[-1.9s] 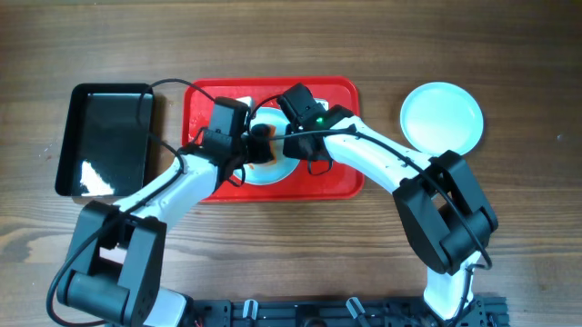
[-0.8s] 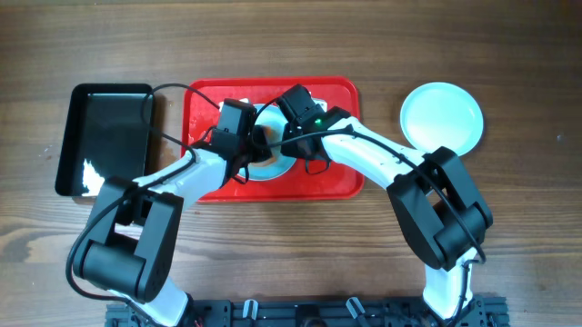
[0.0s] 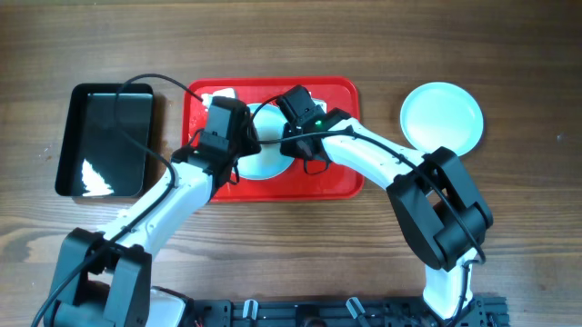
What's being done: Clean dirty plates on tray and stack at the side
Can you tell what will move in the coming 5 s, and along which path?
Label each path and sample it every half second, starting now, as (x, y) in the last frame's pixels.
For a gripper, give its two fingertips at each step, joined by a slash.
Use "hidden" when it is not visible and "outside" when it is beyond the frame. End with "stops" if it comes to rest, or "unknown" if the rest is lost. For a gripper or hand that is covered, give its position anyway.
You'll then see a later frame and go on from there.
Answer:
light blue plate: (261, 142) (257, 142) (254, 144) (254, 146) (253, 146) (251, 145) (250, 145) (241, 143) (225, 139) (224, 139) (229, 139)
orange and green sponge: (244, 138) (242, 138) (237, 137) (245, 144) (237, 141) (227, 132) (246, 147) (216, 139) (193, 129) (191, 137) (196, 138)
robot's left gripper: (241, 129)/(241, 129) (250, 139)/(250, 139) (215, 134)/(215, 134) (250, 142)/(250, 142) (217, 139)/(217, 139) (215, 103)/(215, 103) (255, 143)/(255, 143) (206, 132)/(207, 132) (185, 113)/(185, 113) (179, 130)/(179, 130) (181, 131)/(182, 131)
robot's right gripper: (296, 147)/(297, 147) (295, 148)/(295, 148) (290, 149)/(291, 149) (292, 150)/(292, 150) (290, 151)/(290, 151) (290, 151)/(290, 151) (290, 151)/(291, 151) (281, 149)/(282, 149) (272, 141)/(279, 141) (255, 124)/(271, 124) (260, 137)/(267, 137)

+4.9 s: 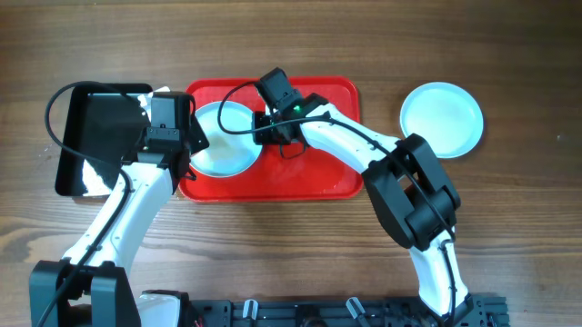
light blue plate: (225, 139) (246, 140) (246, 140) (246, 140) (246, 140) (245, 139) (244, 142) (266, 129) (323, 99) (313, 83) (364, 94)
orange and green sponge: (193, 138) (211, 137) (221, 131) (231, 124) (236, 121) (219, 133) (208, 153) (214, 153) (235, 153) stops
robot's left gripper: (181, 131)/(181, 131) (209, 133)/(209, 133) (250, 135)/(250, 135) (212, 135)/(212, 135) (243, 117)/(243, 117) (213, 132)/(213, 132) (204, 150)/(204, 150) (208, 156)/(208, 156) (236, 147)/(237, 147) stops
robot's right gripper: (256, 135)/(266, 135) (284, 143)/(284, 143) (287, 144)/(287, 144) (285, 144)/(286, 144) (285, 144)/(285, 144) (283, 143)/(284, 143) (283, 145)/(283, 145) (300, 133)/(301, 133) (365, 75)/(366, 75) (334, 66)/(335, 66) (348, 94)/(348, 94)

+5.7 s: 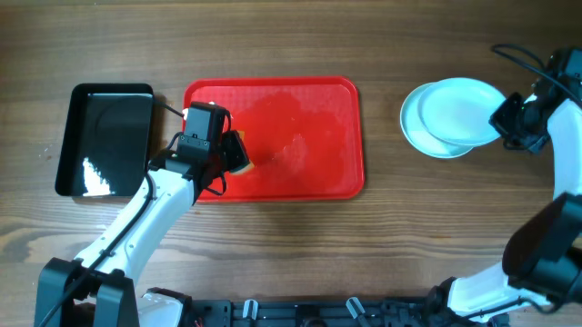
light blue plate: (461, 111) (451, 115) (443, 118) stops
orange and green sponge: (237, 153) (238, 154) (223, 145) (124, 151) (98, 147) (95, 144) stops
robot's left gripper: (235, 148)/(235, 148) (235, 148)/(235, 148) (232, 149)/(232, 149) (89, 140)/(89, 140) (89, 146)/(104, 120) (111, 206)/(122, 161) (122, 213)/(133, 168) stops
robot's right gripper: (502, 132)/(503, 132) (454, 123)/(473, 140) (297, 133)/(337, 139) (293, 121)/(332, 131) (293, 121)/(332, 131) (309, 150)/(355, 157) (310, 186)/(361, 181) (318, 148)/(370, 142) (378, 153)/(417, 155) (401, 171)/(436, 167) (421, 167)/(470, 164)

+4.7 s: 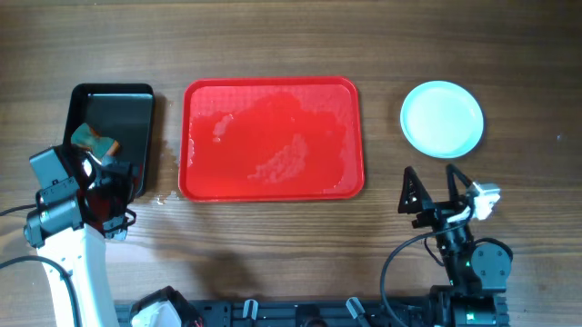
robot's left gripper: (124, 214)/(135, 169) (124, 214)/(135, 169) (124, 214)/(135, 169) (126, 217)/(138, 172) (172, 193)/(194, 171) (157, 179)/(199, 175) (148, 174)/(195, 174) stops
robot's right gripper: (409, 169)/(449, 165) (420, 168)/(472, 163) (422, 167)/(470, 164) (422, 167)/(470, 164) (421, 167)/(470, 164) (421, 167)/(470, 164) (421, 167)/(470, 164) (421, 167)/(470, 164) (413, 169)/(462, 163) (408, 171)/(458, 162) (417, 167)/(468, 164)

